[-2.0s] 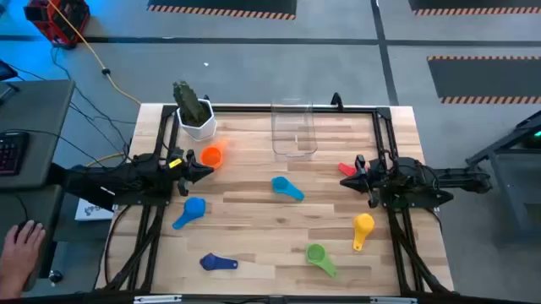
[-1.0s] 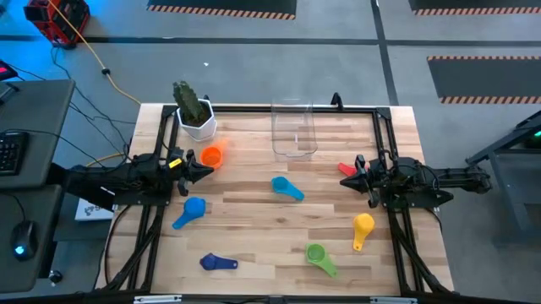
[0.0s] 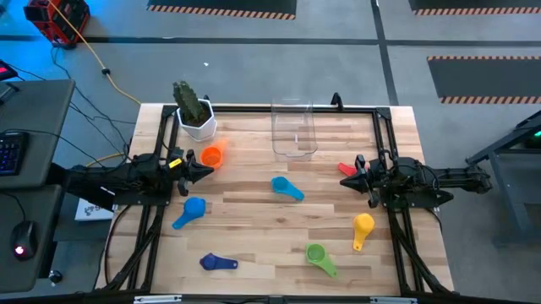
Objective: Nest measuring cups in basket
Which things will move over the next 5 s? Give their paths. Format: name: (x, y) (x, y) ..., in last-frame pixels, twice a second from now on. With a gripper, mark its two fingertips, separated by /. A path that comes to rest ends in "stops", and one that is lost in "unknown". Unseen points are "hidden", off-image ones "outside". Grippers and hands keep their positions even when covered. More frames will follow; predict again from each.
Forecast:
orange measuring cup: (214, 155) (214, 155) (214, 155) (214, 155) (214, 155) (214, 155) (214, 155) hidden hidden (215, 182) (224, 186)
robot's left gripper: (213, 171)/(213, 171) (213, 171)/(213, 171) (213, 170)/(213, 171) (213, 170)/(213, 171) (189, 130)/(189, 130) (212, 132)/(212, 133) (201, 165)/(210, 168) (209, 164)/(217, 170) (210, 167)/(216, 173) (224, 188)/(228, 191) (238, 190)/(241, 193)

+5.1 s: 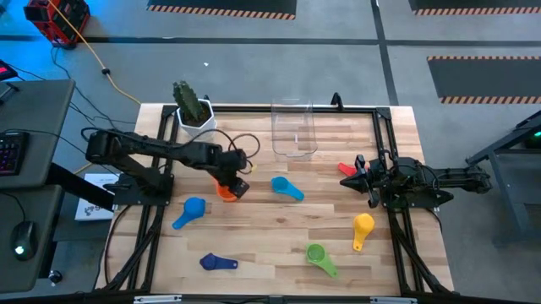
red measuring cup: (358, 175) (358, 175) (358, 175) (358, 175) (358, 175) (358, 173) (337, 178) (333, 193) stops
robot's left gripper: (236, 186)/(240, 189) (232, 143)/(235, 146) (235, 134)/(235, 134) (233, 125)/(233, 125) stops
robot's right gripper: (340, 183)/(340, 183) (340, 183)/(340, 183) (361, 137)/(361, 137) (336, 128)/(336, 128) (360, 173)/(360, 173) (362, 171)/(362, 171) (334, 177)/(334, 177) (333, 199)/(333, 199) (314, 214)/(314, 211) (339, 214)/(339, 214) (347, 205)/(347, 205)

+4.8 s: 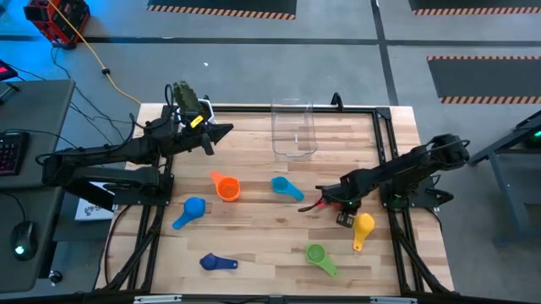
red measuring cup: (333, 200) (329, 191) (327, 185) (327, 185) (327, 185) (327, 185) (324, 181) (318, 178) (300, 191) (259, 187) (254, 204)
robot's right gripper: (348, 212)/(348, 212) (342, 183)/(342, 183) (333, 191)/(334, 191) (319, 206)/(325, 210) (312, 203)/(320, 211) (316, 197)/(322, 203) (322, 198)/(323, 199) (324, 197)/(324, 197) (317, 183)/(317, 183) (278, 177)/(278, 177) (271, 193)/(271, 193)

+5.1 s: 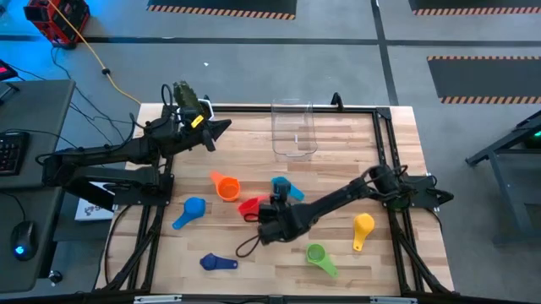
red measuring cup: (253, 207) (253, 212) (254, 209) (258, 190) (251, 188) (245, 186) (238, 183) (229, 174) (219, 167) (212, 157) (207, 146)
robot's left gripper: (231, 121)/(231, 121) (231, 121)/(231, 121) (231, 121)/(231, 121) (236, 136)/(236, 139) (241, 171)/(241, 177) (237, 181)/(239, 187) (236, 185)/(236, 186) (230, 175)/(230, 175) (216, 165)/(216, 165) (208, 149)/(208, 149) (208, 143)/(208, 143)
robot's right gripper: (271, 195)/(271, 195) (272, 201)/(272, 201) (272, 195)/(272, 195) (277, 177)/(277, 177) (267, 171)/(267, 171) (262, 170)/(262, 170) (260, 168)/(260, 168) (280, 174)/(281, 167) (293, 194)/(298, 186) (240, 189)/(240, 189) (222, 188)/(222, 188)

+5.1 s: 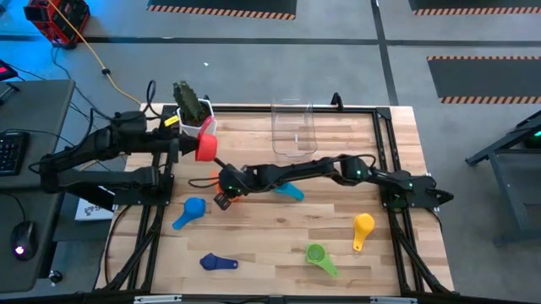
orange measuring cup: (226, 187) (237, 200) (249, 214) (254, 215) (258, 213) stops
red measuring cup: (206, 144) (206, 142) (206, 140) (213, 148) (221, 158) (231, 173) (247, 194) (262, 207) (257, 209) (261, 212) (262, 212)
robot's left gripper: (208, 142)/(208, 142) (209, 141)/(209, 141) (209, 139)/(209, 139) (209, 139)/(209, 139) (208, 139)/(208, 139) (229, 170)/(229, 170) (243, 196)/(243, 196) (253, 201)/(254, 201) (248, 205)/(248, 205) (251, 206)/(252, 207) (244, 199)/(249, 203)
robot's right gripper: (223, 189)/(223, 189) (237, 197)/(237, 197) (261, 210)/(261, 210) (266, 210)/(266, 210) (292, 199)/(292, 199) (283, 208)/(283, 208) (305, 198)/(305, 198) (323, 179)/(323, 179) stops

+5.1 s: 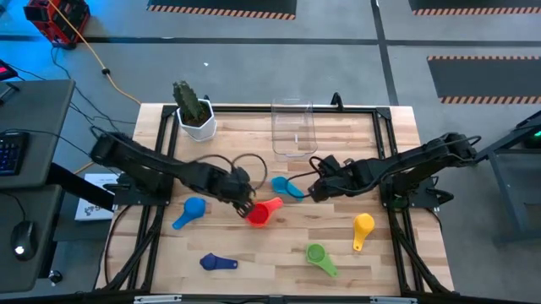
medium blue measuring cup: (191, 211) (191, 211) (191, 211) (193, 211) (196, 209) (198, 205) (198, 204) (198, 204) (198, 200) (202, 203) (207, 208)
robot's left gripper: (241, 193)/(245, 198) (202, 196)/(209, 201) (171, 217)/(179, 224) (178, 215)/(179, 215) (204, 208)/(204, 208) (192, 225)/(192, 226) (192, 225)/(192, 239) (194, 219)/(193, 232) (195, 221)/(195, 226) (193, 222)/(193, 222) (193, 201)/(193, 201)
robot's right gripper: (321, 178)/(321, 178) (315, 181)/(318, 179) (314, 180)/(319, 176) (314, 176)/(319, 173) stops

